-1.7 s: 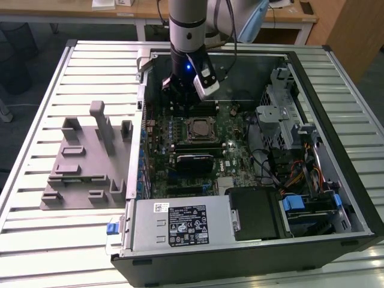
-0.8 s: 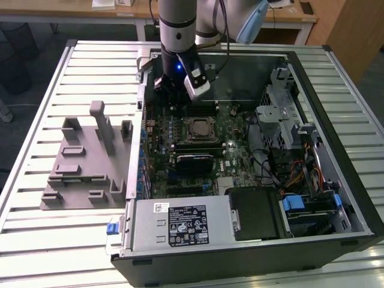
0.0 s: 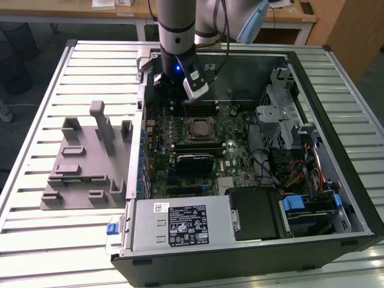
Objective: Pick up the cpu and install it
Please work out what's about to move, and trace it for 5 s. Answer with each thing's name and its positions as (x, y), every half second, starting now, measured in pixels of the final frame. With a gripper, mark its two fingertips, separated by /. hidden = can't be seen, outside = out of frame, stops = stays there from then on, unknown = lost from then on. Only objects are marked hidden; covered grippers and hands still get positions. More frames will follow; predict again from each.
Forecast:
metal CPU socket lever: (185, 111) (186, 110) (186, 110) (187, 109) (193, 111) (198, 112) stops
gripper: (169, 131)/(169, 131) (169, 129)/(168, 129) (169, 128)/(169, 128) (173, 127)/(173, 127) (182, 127)/(182, 127) (187, 127)/(186, 127) (187, 127)/(187, 127) (191, 129)/(191, 130) (194, 130)/(194, 130) (196, 130)/(196, 130) (197, 132)/(197, 132)

